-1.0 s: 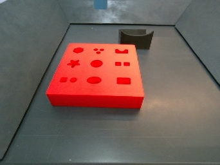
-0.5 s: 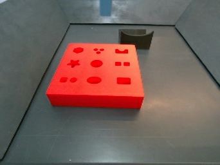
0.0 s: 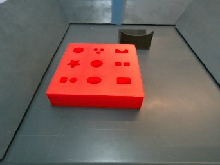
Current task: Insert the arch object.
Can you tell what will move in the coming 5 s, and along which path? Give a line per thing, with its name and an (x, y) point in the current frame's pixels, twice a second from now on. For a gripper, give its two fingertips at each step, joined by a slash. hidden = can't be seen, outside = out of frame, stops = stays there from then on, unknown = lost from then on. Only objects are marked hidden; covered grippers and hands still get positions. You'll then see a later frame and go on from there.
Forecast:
blue arch peg: (118, 8) (128, 10) (128, 14) (128, 20) (131, 22) (133, 24) (132, 31) (126, 33) (123, 33) (124, 35) (124, 38)
gripper: outside (138, 0)/outside (136, 10)/(126, 6) (132, 21)/(127, 15) (134, 22)/(132, 17) (134, 25)/(133, 20) (133, 32)/(132, 27) (126, 34)/(127, 28) (123, 33)/(124, 28) (124, 34)/(124, 29) (124, 37)/(124, 31)

